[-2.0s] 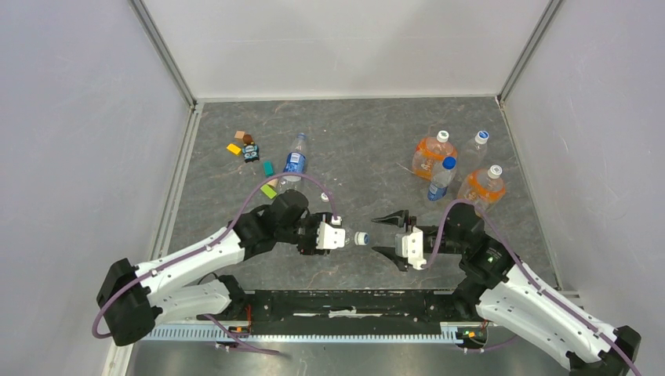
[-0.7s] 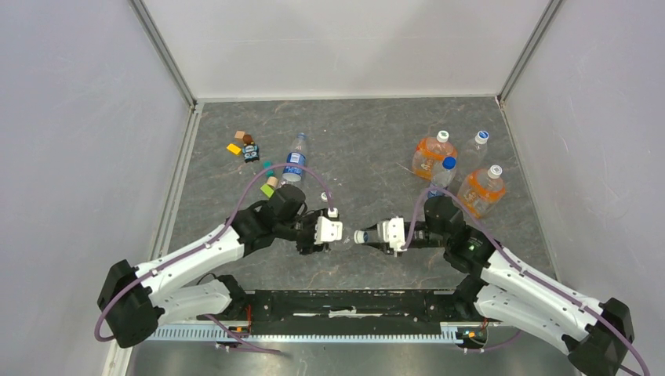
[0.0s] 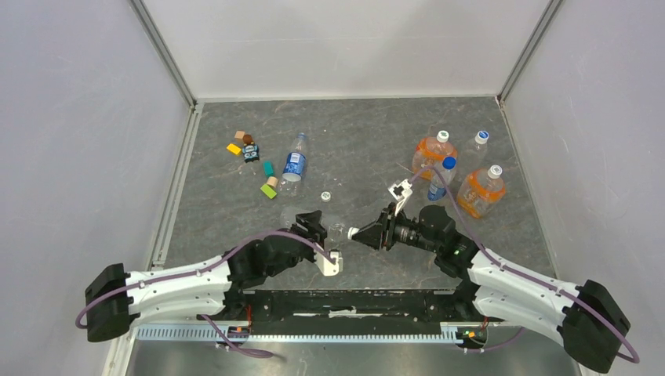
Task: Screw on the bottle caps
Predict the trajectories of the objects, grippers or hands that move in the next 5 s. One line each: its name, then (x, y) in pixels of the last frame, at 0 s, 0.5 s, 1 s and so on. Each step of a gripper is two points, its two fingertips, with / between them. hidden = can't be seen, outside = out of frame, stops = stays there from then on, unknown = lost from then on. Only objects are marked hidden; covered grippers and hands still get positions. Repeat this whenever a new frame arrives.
clear unlabelled bottle: (316, 223) (314, 217) (318, 219) (322, 229) (323, 234) (321, 233) (316, 228) (314, 222) (316, 221) (321, 227) (323, 235)
white cap with blue top: (353, 234) (354, 228) (355, 220) (360, 234) (362, 241) (360, 237) (355, 233) (353, 233) (355, 228) (360, 230) (362, 240)
robot's left gripper: (321, 213)/(322, 229) (319, 206)/(320, 219) (321, 206)/(323, 224) (334, 226)/(333, 246) (336, 231)/(334, 250) (334, 231)/(332, 250) (323, 218)/(324, 236) (320, 210)/(321, 225) (321, 207)/(321, 223) (330, 218)/(330, 237) (334, 228)/(333, 247)
robot's right gripper: (353, 234)/(357, 231) (355, 227)/(360, 226) (365, 229)/(372, 208) (369, 246)/(367, 224) (366, 249)/(364, 233) (362, 246)/(360, 235) (354, 235)/(357, 226) (355, 230)/(359, 229) (360, 222)/(367, 214) (367, 241)/(370, 217) (365, 252)/(362, 233)

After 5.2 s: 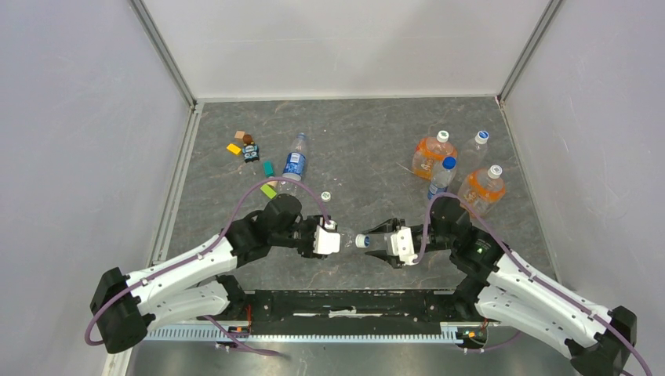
clear unlabelled bottle: (323, 236) (321, 235) (317, 230) (323, 221) (327, 219) (332, 217) (336, 214) (349, 209) (362, 203) (382, 196) (405, 188)
white cap with blue top: (362, 241) (360, 240) (354, 232) (357, 216) (357, 209) (357, 203) (357, 196) (368, 188) (380, 180) hidden hidden
robot's left gripper: (334, 229)/(333, 248) (333, 230)/(332, 250) (326, 221)/(327, 240) (326, 206)/(332, 224) (332, 198)/(342, 214) (338, 200)/(349, 216) (341, 202)/(351, 218) (342, 202)/(352, 218) (335, 194)/(354, 221) (318, 183)/(342, 206) (313, 183)/(337, 206)
robot's right gripper: (365, 252)/(362, 234) (360, 247)/(359, 236) (353, 234)/(355, 224) (355, 223)/(363, 210) (359, 202)/(380, 185) (354, 193)/(374, 174) (353, 185)/(362, 178) (353, 190)/(359, 186) (370, 184)/(377, 180) (400, 166)/(409, 164) (411, 161)/(421, 161)

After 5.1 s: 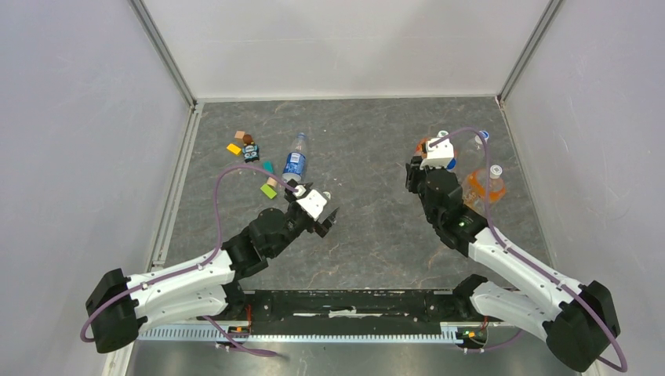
clear bottle with blue label: (294, 165) (294, 165) (294, 165) (294, 165) (294, 165) (294, 165) (294, 165) (294, 165) (295, 165) (294, 159) (283, 143)
robot's left gripper: (313, 184)/(337, 206) (313, 184)/(337, 206) (313, 184)/(337, 207) (314, 185)/(338, 207) (311, 184)/(335, 205) (290, 157)/(317, 172) (290, 150)/(315, 159) (282, 165)/(305, 171) (285, 166)/(305, 170) (289, 170)/(304, 173) (278, 143)/(293, 149)
robot's right gripper: (411, 163)/(420, 162) (410, 165)/(419, 164) (406, 166)/(421, 165) (401, 164)/(424, 161) (401, 161)/(432, 154) (405, 174)/(437, 163) (403, 189)/(434, 176) (404, 194)/(434, 180) (403, 195)/(433, 181) (401, 197)/(429, 182) (388, 194)/(413, 174)

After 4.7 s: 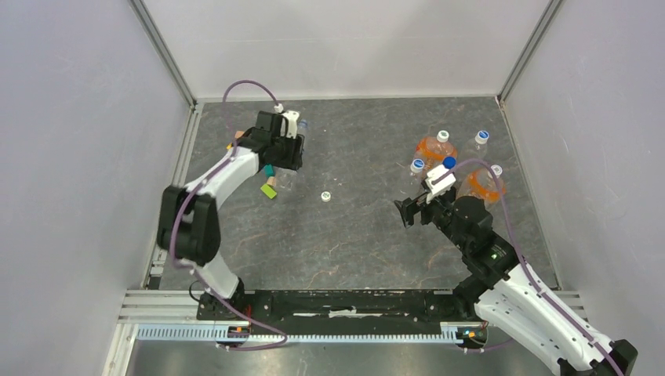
clear bottle with blue label: (292, 154) (278, 144) (269, 171) (268, 180) (271, 181) (273, 182) (285, 193) (299, 209) (304, 215) stops
robot's left gripper: (286, 161)/(301, 164) (269, 153)/(285, 160) (261, 181)/(277, 190) (262, 184)/(277, 193) (265, 185)/(279, 193) (267, 185)/(281, 194) (279, 191)/(291, 202) (297, 210)/(304, 224) (298, 214)/(303, 227) stops
robot's right gripper: (396, 200)/(423, 183) (373, 191)/(396, 169) (343, 200)/(360, 178) (330, 205)/(342, 188) (321, 198)/(329, 187) (334, 208)/(338, 203) (366, 235)/(370, 229) (370, 244)/(378, 231) (370, 242)/(379, 228) (370, 243)/(377, 231) (373, 241)/(377, 234)

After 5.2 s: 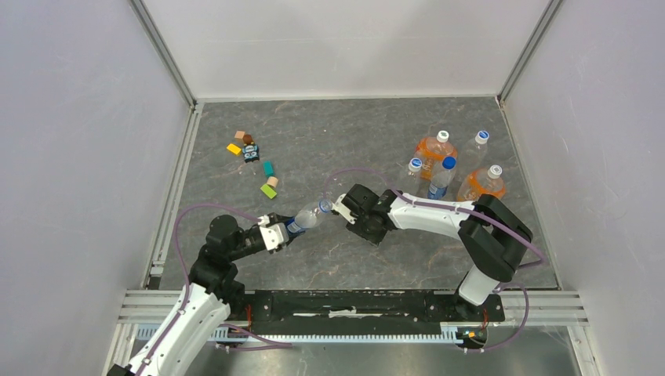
clear bottle with blue label: (303, 220) (306, 221) (312, 224) (319, 226) (320, 228) (320, 229) (320, 231) (320, 233) (317, 236) (316, 237) (318, 226)
white cap with green mark: hidden hidden hidden (357, 213) (355, 217) (351, 221) (347, 226) (346, 228) (344, 231) (343, 231) (345, 218)
robot's left gripper: (299, 218)/(304, 230) (301, 219)/(305, 232) (306, 222)/(309, 234) (313, 221)/(314, 234) (313, 221)/(314, 234) (313, 222)/(314, 235) (314, 226)/(315, 239) (315, 228)/(316, 241) (316, 234)/(316, 248) (314, 233)/(316, 247) (312, 224)/(314, 236)
robot's right gripper: (373, 241)/(377, 234) (370, 227)/(373, 220) (369, 212)/(372, 203) (359, 216)/(361, 207) (351, 223)/(352, 213) (349, 227)/(350, 218) (349, 230)/(349, 220) (348, 230)/(348, 221) (348, 237)/(347, 227) (346, 236)/(345, 226) (344, 224)/(345, 215)

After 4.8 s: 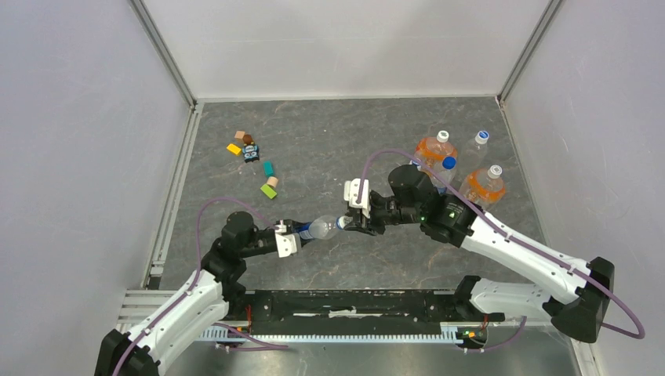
clear bottle with blue label: (317, 228) (320, 219) (321, 217) (321, 218) (321, 220) (323, 222) (327, 225) (331, 226) stops
white cap with green mark: (344, 222) (346, 209) (347, 206) (347, 209) (346, 212) (348, 216) (354, 224) (358, 226) stops
robot's left gripper: (313, 224)/(315, 237) (314, 216)/(317, 228) (317, 212)/(321, 226) (318, 215)/(321, 228) (316, 217)/(319, 230) (314, 219)/(317, 231) (324, 217)/(325, 230) (327, 217)/(328, 231) (329, 220)/(330, 235) stops
robot's right gripper: (344, 226)/(345, 217) (346, 211)/(350, 204) (347, 208)/(351, 201) (349, 213)/(351, 205) (346, 213)/(351, 208) (347, 214)/(352, 215) (336, 213)/(356, 213) (352, 209)/(369, 184) (368, 240)/(366, 212) (366, 238)/(364, 219) (364, 238)/(362, 221)

